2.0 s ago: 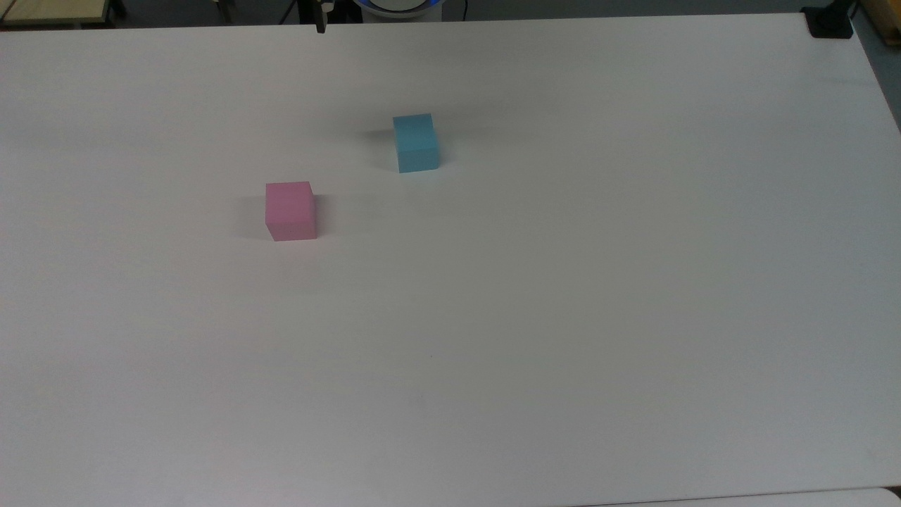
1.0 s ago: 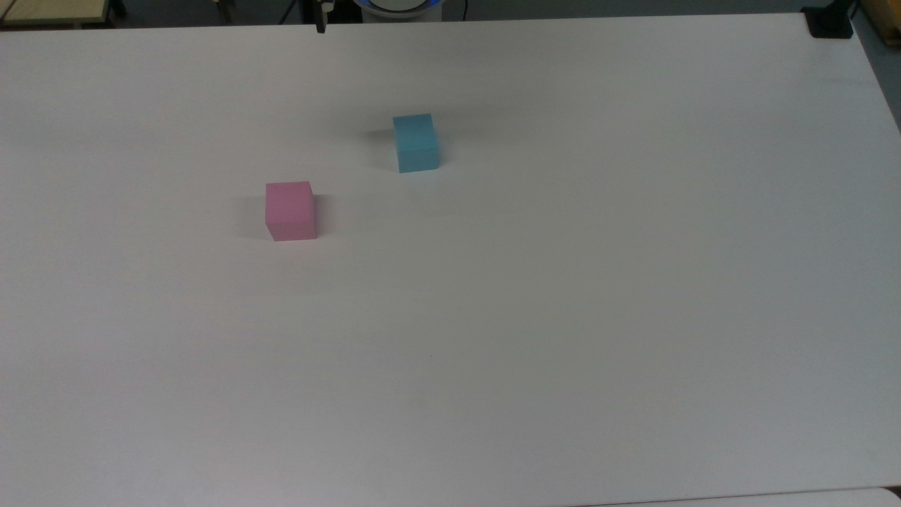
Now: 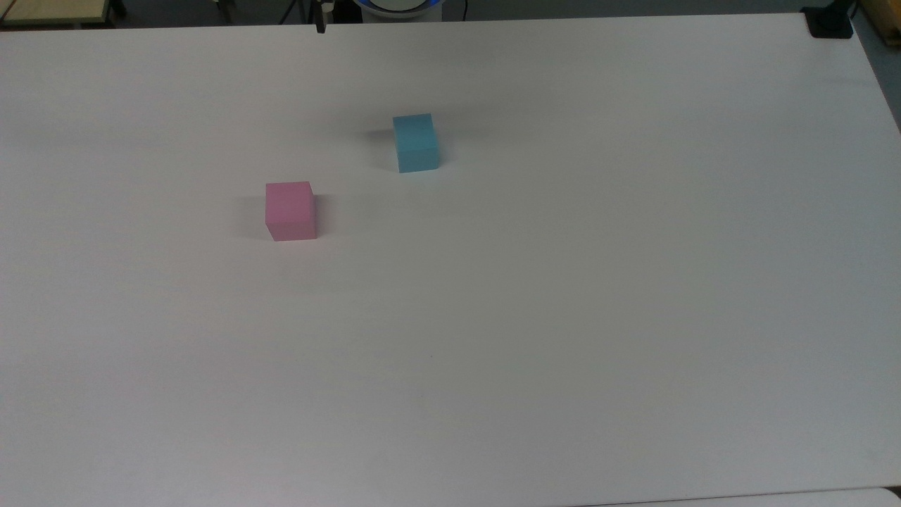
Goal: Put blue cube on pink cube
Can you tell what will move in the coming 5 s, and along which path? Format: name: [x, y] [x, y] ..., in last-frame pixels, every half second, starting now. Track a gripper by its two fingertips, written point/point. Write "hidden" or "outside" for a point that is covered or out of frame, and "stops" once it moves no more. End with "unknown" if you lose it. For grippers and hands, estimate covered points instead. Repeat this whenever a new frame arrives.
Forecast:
gripper: [234, 18]/[318, 22] [234, 18]/[318, 22] [234, 18]/[318, 22] [234, 18]/[318, 22] [234, 19]/[318, 22] [219, 24]/[305, 21] [212, 26]/[298, 19] [229, 32]/[311, 22] [275, 66]/[349, 53] [306, 24]/[385, 16] [364, 86]/[431, 80]

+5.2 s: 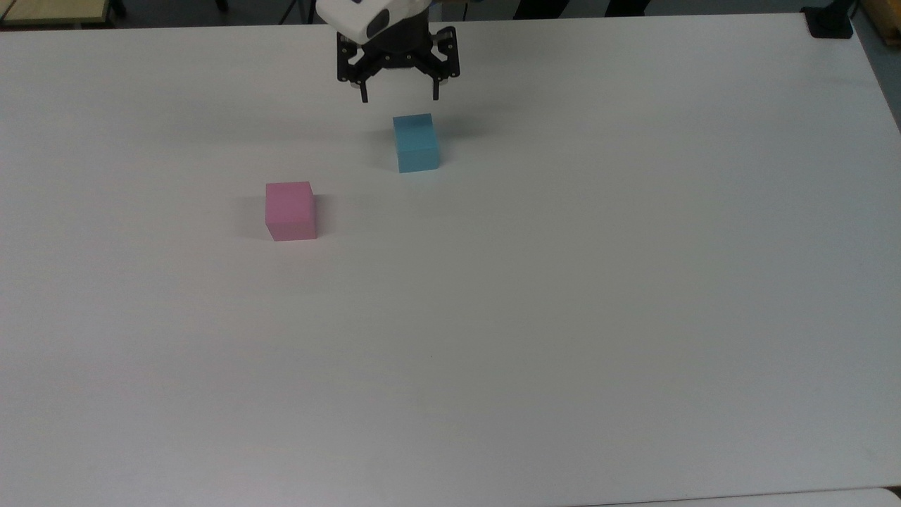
blue cube: [415, 144] [415, 144] [415, 144] [416, 144] [410, 141] [366, 120] [298, 90] [260, 107] [254, 155] [279, 176] [288, 184]
gripper: [368, 100]/[432, 94] [381, 108]/[440, 101] [387, 129]/[444, 121] [390, 144]/[442, 138] [400, 149]/[434, 146] [353, 123]/[393, 125] [273, 83]/[320, 85] [242, 104]/[288, 105] [241, 164]/[284, 165] [264, 182]/[305, 181] [274, 189]/[314, 187]

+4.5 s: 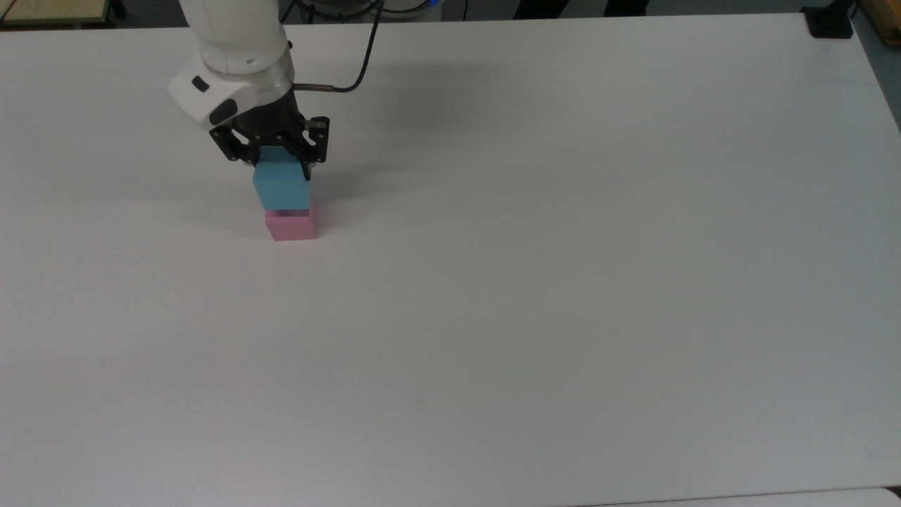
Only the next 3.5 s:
gripper: [267, 183]/[308, 182] [275, 189]/[314, 187] [261, 187]/[322, 185] [241, 165]/[308, 172] [212, 34]/[290, 44] outside outside outside

